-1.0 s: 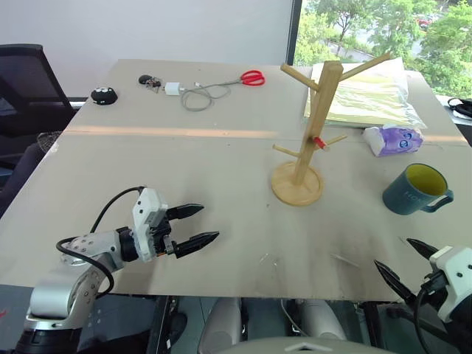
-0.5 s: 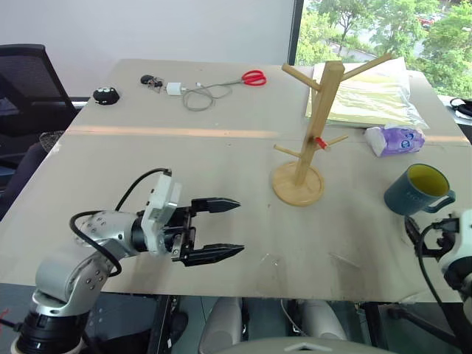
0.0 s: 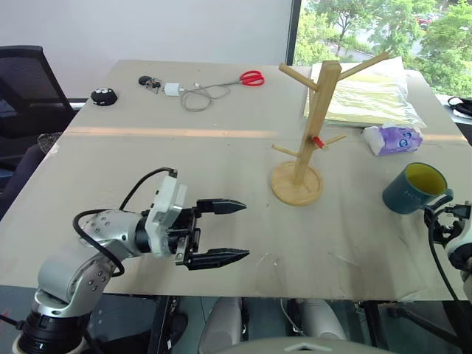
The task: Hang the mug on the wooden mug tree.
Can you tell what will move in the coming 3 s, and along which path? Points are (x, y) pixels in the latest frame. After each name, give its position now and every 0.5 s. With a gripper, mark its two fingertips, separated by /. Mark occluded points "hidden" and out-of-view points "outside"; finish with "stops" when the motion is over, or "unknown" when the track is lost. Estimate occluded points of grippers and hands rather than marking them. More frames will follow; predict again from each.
teal mug with yellow interior: (416, 190) (412, 184) (386, 184) (348, 181) (318, 174) (304, 167) (311, 168)
left gripper: (247, 206)/(250, 252) (246, 202)/(251, 248) (224, 192)/(231, 235) (204, 188)/(211, 228) (204, 185)/(211, 224) (205, 187)/(212, 224) (199, 188)/(207, 225)
right gripper: (450, 199)/(423, 204) (434, 191)/(420, 199) (410, 179)/(398, 189) (372, 164)/(363, 175) (340, 153)/(333, 163) (331, 145)/(322, 157) (353, 145)/(331, 168)

